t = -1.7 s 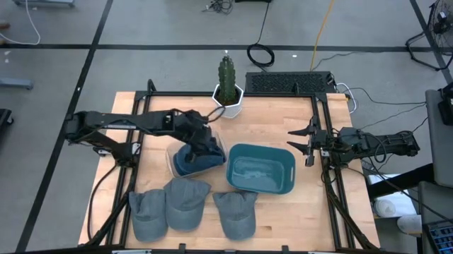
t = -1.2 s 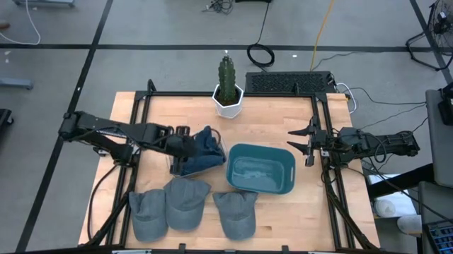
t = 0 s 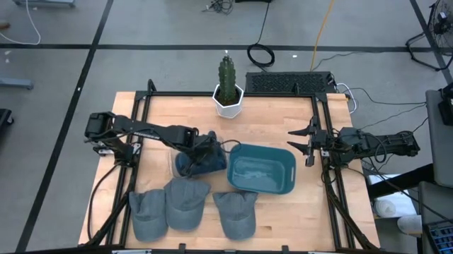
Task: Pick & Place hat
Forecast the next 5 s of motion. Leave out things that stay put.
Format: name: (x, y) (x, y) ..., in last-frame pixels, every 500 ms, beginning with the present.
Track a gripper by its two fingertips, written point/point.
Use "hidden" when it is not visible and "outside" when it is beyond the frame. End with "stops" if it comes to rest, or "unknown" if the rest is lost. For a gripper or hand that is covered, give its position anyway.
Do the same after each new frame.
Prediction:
gray baseball cap: (149, 214) (149, 214) (149, 214) (149, 214) (149, 214) (149, 214) (150, 215) (153, 212) (160, 205) (165, 192) (184, 185)
robot's left gripper: (200, 165)/(200, 166) (201, 169)/(200, 169) (201, 162)/(201, 164) (171, 169)/(172, 173) (154, 188)/(160, 198) (151, 194)/(158, 205) (150, 197)/(157, 207) (152, 207)/(153, 207) (155, 195)/(156, 195) (168, 188)/(168, 188) (180, 181)/(180, 181)

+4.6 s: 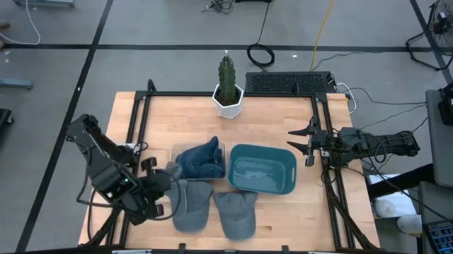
gray baseball cap: (166, 187) (190, 184) (197, 174) (200, 167) (200, 165) (201, 167) (208, 171) (233, 177) (258, 182) (265, 181) (263, 177)
robot's left gripper: (170, 186)/(170, 186) (185, 184)/(184, 184) (191, 173)/(191, 173) (198, 158)/(198, 159) (199, 158)/(198, 158) (200, 160)/(199, 161) (208, 159)/(208, 162) (210, 126)/(214, 143) (173, 102)/(181, 120) (164, 97)/(171, 115) (171, 102)/(179, 119)
robot's right gripper: (287, 141)/(288, 133) (287, 139)/(289, 131) (279, 138)/(280, 129) (233, 148)/(233, 137) (218, 159)/(217, 144) (215, 158)/(214, 153) (219, 157)/(219, 157) (243, 158)/(243, 158) (277, 173)/(277, 173) (281, 171)/(281, 171) (268, 167)/(268, 167)

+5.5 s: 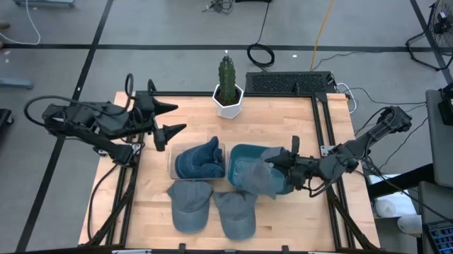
gray baseball cap: (260, 173) (258, 172) (256, 171) (254, 169) (251, 167) (251, 168) (252, 168) (253, 168) stops
robot's left gripper: (179, 106)/(187, 124) (186, 111)/(194, 129) (189, 113)/(198, 132) stops
robot's right gripper: (265, 160)/(265, 160) (259, 156)/(259, 156) (257, 157)/(257, 157) (256, 158)/(256, 158) (251, 155)/(251, 155) (249, 158)/(249, 158) (250, 159)/(250, 159) (251, 163)/(251, 163) (252, 164)/(252, 164) (255, 165)/(255, 165) (257, 166)/(257, 166)

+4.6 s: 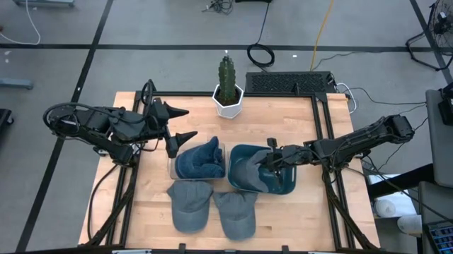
robot's right gripper: (255, 165)/(255, 165) (258, 166)/(258, 166) (263, 167)/(263, 167) (267, 167)/(267, 167) (269, 167)/(269, 167) (269, 167)/(269, 167) (268, 167)/(268, 167) (268, 168)/(268, 163) (273, 167)/(274, 158) (268, 164)/(268, 154) (260, 168)/(260, 167)

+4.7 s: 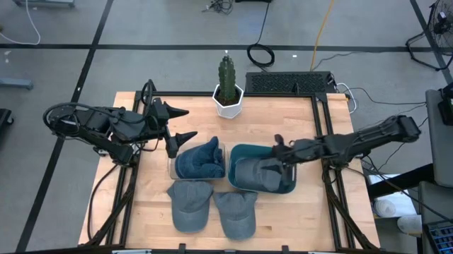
robot's left gripper: (190, 112)/(198, 132) (190, 112)/(198, 132) (190, 112)/(198, 132) (190, 112)/(198, 132) (197, 118)/(203, 139) (209, 145)/(211, 167) (206, 179)/(206, 200) (180, 192)/(195, 203) (175, 191)/(194, 193) (178, 193)/(196, 194) (181, 194)/(192, 195)
robot's right gripper: (261, 167)/(260, 160) (267, 170)/(267, 169) (263, 166)/(263, 166) (255, 163)/(255, 163) (255, 163)/(255, 162) (255, 163)/(255, 162) (255, 163)/(255, 162) (254, 162)/(254, 162) (254, 161)/(254, 161) (256, 159)/(256, 159) (257, 159)/(257, 159)

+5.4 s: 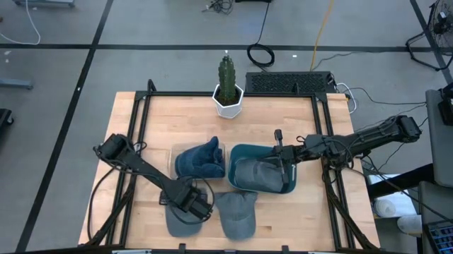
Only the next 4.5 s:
gray baseball cap: (185, 210) (189, 213) (194, 212) (206, 196) (218, 179) (223, 170) (224, 166) (224, 166) (226, 167) (228, 166)
robot's left gripper: (179, 200)/(186, 200) (184, 201)/(185, 202) (187, 209)/(187, 209) (201, 197)/(201, 197) (218, 177)/(218, 177) (224, 165)/(224, 165) (225, 159)/(225, 160) stops
robot's right gripper: (257, 159)/(257, 159) (257, 159)/(257, 159) (257, 159)/(257, 159) (258, 163)/(258, 163) (253, 172)/(253, 170) (244, 166)/(247, 156) (242, 170)/(246, 160) (239, 168)/(240, 160) stops

